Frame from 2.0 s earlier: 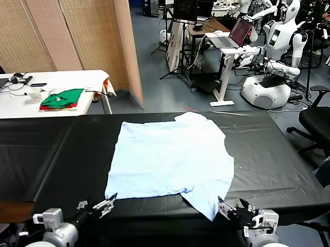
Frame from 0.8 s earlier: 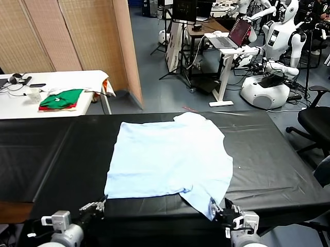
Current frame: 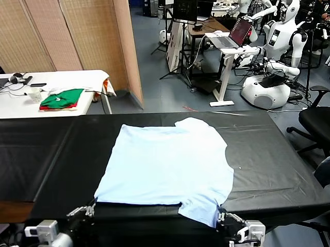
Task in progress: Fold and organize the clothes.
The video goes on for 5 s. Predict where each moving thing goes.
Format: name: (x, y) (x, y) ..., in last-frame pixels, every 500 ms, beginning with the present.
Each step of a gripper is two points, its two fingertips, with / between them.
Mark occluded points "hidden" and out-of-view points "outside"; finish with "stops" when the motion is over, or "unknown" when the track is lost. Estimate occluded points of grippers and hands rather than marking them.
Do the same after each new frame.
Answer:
light blue t-shirt: (170, 169) (170, 160) (170, 153) (170, 151) (170, 151) (170, 151) (170, 151) (165, 158) (159, 167) (157, 170) (157, 170)
robot's left gripper: (97, 195)/(99, 195) (100, 172)/(102, 171) (107, 158)/(109, 158) (109, 156)/(111, 156) (100, 167)/(119, 166) (100, 174)/(119, 173) (104, 173)/(115, 173) (98, 177)/(100, 177) (88, 190)/(91, 190) (69, 193)/(93, 192) (85, 156)/(106, 154)
robot's right gripper: (219, 192)/(217, 192) (215, 166)/(213, 166) (211, 153)/(210, 154) (216, 155)/(205, 157) (233, 167)/(213, 169) (240, 173)/(220, 174) (228, 173)/(226, 173) (225, 187)/(223, 187) (224, 195)/(217, 196) (233, 173)/(211, 177) (220, 136)/(201, 139)

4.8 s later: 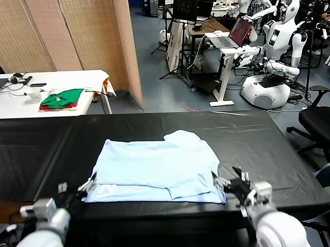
robot's left gripper: (78, 172)/(100, 169) (88, 143)/(107, 141) (97, 139)/(114, 139) (100, 141)/(116, 140) (108, 140)/(110, 140) (108, 137)/(109, 137) (103, 143)/(104, 144) (100, 153)/(102, 153) (97, 168)/(99, 169) (85, 167)/(104, 169) (90, 156)/(109, 155)
robot's right gripper: (226, 147)/(206, 151) (212, 131)/(195, 134) (205, 129)/(189, 132) (201, 132)/(188, 134) (194, 131)/(193, 131) (197, 125)/(196, 125) (207, 133)/(205, 133) (206, 154)/(204, 155) (203, 160)/(200, 161) (216, 153)/(197, 160) (221, 144)/(202, 146)

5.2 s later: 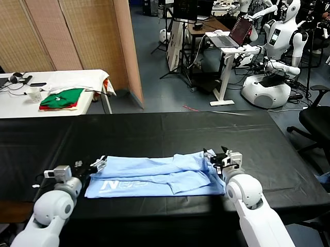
light blue t-shirt: (156, 175) (156, 175) (154, 174) (153, 172) (153, 172) (153, 172) (139, 172) (124, 172) (111, 172) (127, 172) (135, 172)
robot's left gripper: (90, 156)/(109, 155) (96, 158)/(110, 158) (101, 157)/(102, 156) (95, 154)/(100, 154) (81, 162)/(100, 160) (83, 174)/(102, 171) (96, 176)/(102, 175) (87, 170)/(90, 171) (54, 159)/(57, 160) (102, 157)/(106, 157) (139, 159)/(142, 159)
robot's right gripper: (221, 146)/(203, 147) (216, 150)/(202, 151) (208, 146)/(206, 146) (214, 141)/(200, 142) (234, 142)/(213, 144) (234, 147)/(213, 149) (230, 145)/(209, 146) (231, 145)/(209, 146) (230, 150)/(208, 151) (237, 159)/(215, 159) (241, 166)/(218, 166)

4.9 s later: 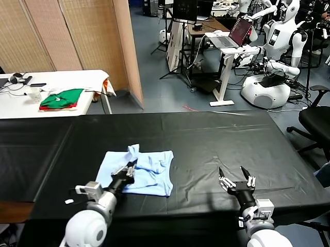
light blue t-shirt: (134, 172) (138, 172) (139, 173) (139, 173) (139, 173) (139, 173) (135, 173) (103, 166) (76, 158) (86, 158) (101, 163)
robot's left gripper: (135, 158)/(138, 158) (150, 159)/(153, 159) (157, 164)/(166, 164) (132, 152)/(151, 153) (103, 158)/(121, 157) (106, 166)/(121, 162) (111, 167)/(115, 165) (90, 155)/(92, 155) (43, 135)/(46, 135) (109, 149)/(111, 149) (129, 154)/(145, 154)
robot's right gripper: (241, 165)/(219, 165) (240, 168)/(217, 168) (233, 168)/(211, 169) (215, 160)/(194, 164) (210, 161)/(189, 164) (210, 161)/(190, 164) (210, 162)/(190, 165) (212, 164)/(192, 166) (211, 165)/(191, 168) (214, 170)/(193, 172) (200, 170)/(181, 171)

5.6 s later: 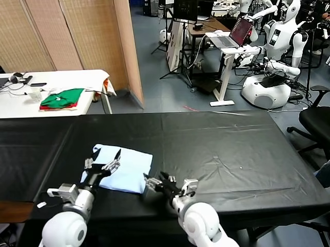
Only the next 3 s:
light blue t-shirt: (119, 169) (119, 169) (135, 169) (161, 168) stops
robot's left gripper: (104, 148)/(124, 149) (96, 152)/(118, 152) (94, 155)/(115, 154) (92, 156)/(114, 155) (93, 159)/(115, 159) (90, 176)/(112, 176) (87, 184)/(109, 183)
robot's right gripper: (162, 170)/(144, 171) (151, 173)/(144, 174) (159, 174)/(158, 174) (197, 161)/(192, 161) (222, 164)/(202, 167) (243, 173)/(218, 175) (252, 200)/(225, 198)

